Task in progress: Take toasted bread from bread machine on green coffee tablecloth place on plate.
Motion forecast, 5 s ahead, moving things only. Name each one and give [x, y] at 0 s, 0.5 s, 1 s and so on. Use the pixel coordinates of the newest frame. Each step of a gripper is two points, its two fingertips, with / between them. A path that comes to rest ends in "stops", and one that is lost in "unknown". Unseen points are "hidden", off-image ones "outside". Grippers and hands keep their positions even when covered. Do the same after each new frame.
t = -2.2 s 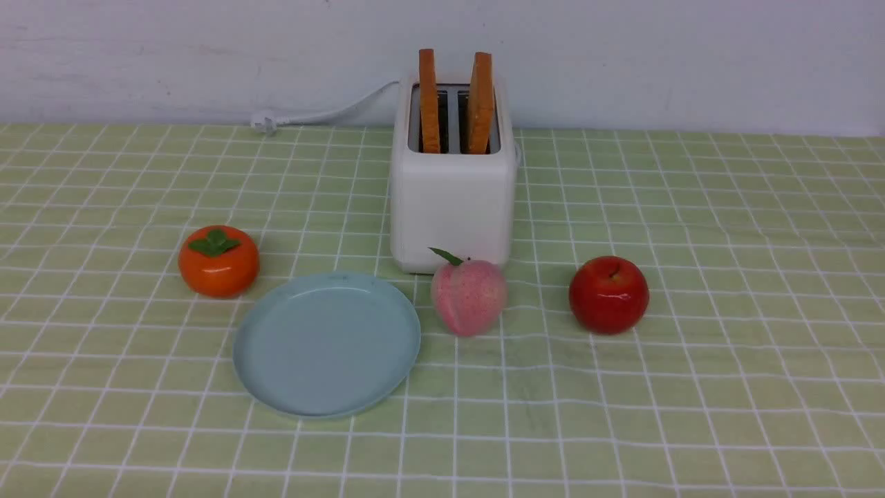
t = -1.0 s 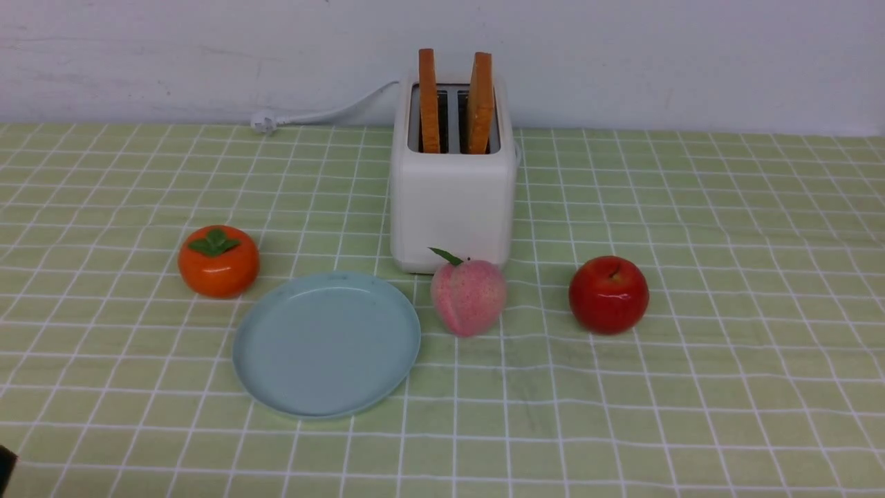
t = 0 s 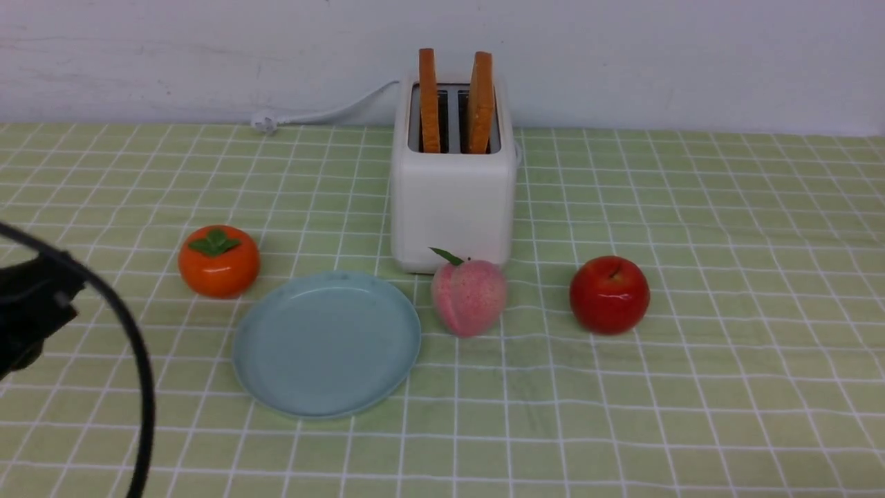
toasted bread slice: [429, 108] [429, 108] [429, 108] [431, 108] [436, 108] [431, 100] [379, 148] [351, 304] [354, 317] [336, 331] [319, 346]
robot's left gripper: [72, 269]/[72, 269] [350, 115]/[353, 115] [413, 89]/[461, 91] [429, 93]/[473, 98] [438, 87]/[457, 88] [451, 25]/[461, 26] [323, 117]/[335, 116] [338, 256]/[348, 254] [317, 267]/[345, 261] [227, 307]/[284, 296] [196, 227]/[196, 227]
robot's right gripper: outside outside outside outside outside outside outside outside outside outside [774, 346]/[777, 345]

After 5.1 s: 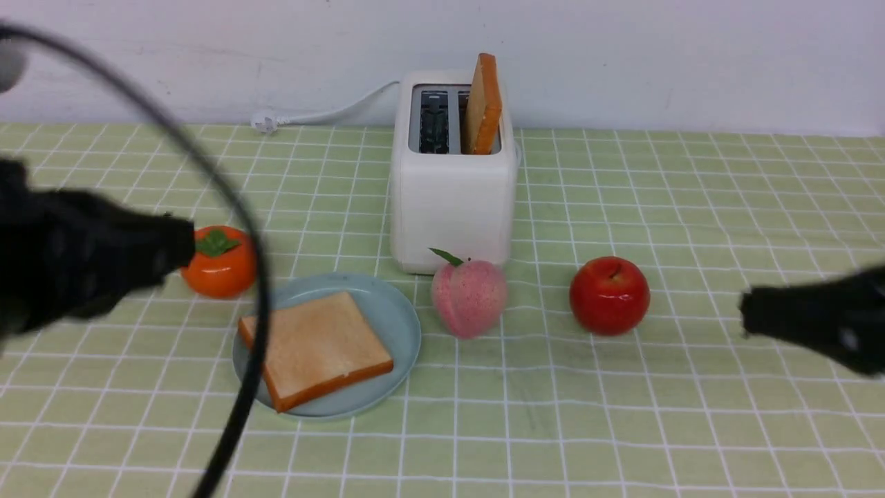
toasted bread slice: [484, 109] [484, 109] [484, 109] [457, 127] [391, 170] [344, 221] [326, 282] [321, 333] [335, 343] stops
robot's left gripper: [182, 245]/[182, 245] [49, 394]/[49, 394] [43, 388]/[43, 388] [38, 383]/[38, 383] [81, 430]/[81, 430] [108, 494]/[108, 494] stops
robot's right gripper: [735, 310]/[737, 310] [499, 138]/[510, 135] [465, 89]/[509, 81] [477, 110]/[487, 109] outside [294, 252]/[306, 251] [305, 287]/[317, 287] [376, 251]/[409, 247] [600, 213]/[606, 212] [819, 383]/[825, 380] outside

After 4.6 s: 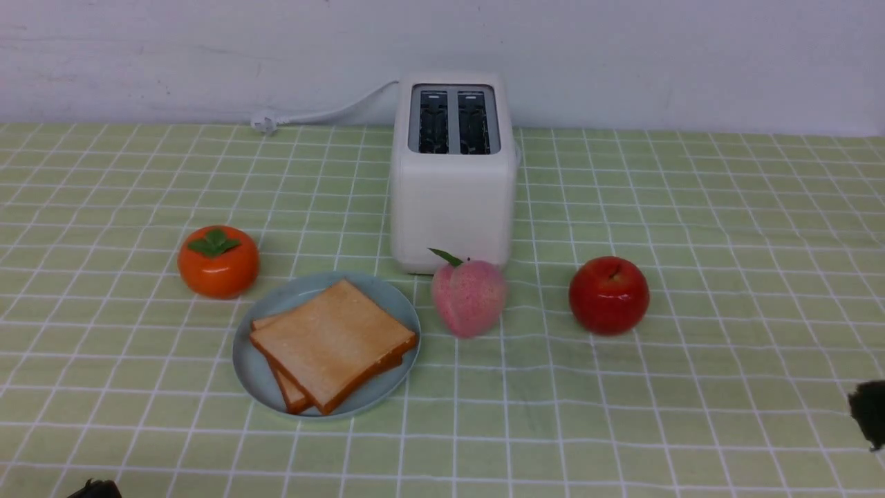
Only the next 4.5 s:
robot's left gripper: [107, 497]/[107, 497] [106, 497]/[106, 497] [106, 497]/[108, 497] [106, 497]/[108, 497] [102, 495]/[106, 495] outside outside stops
robot's right gripper: [856, 410]/[862, 406] outside outside stops

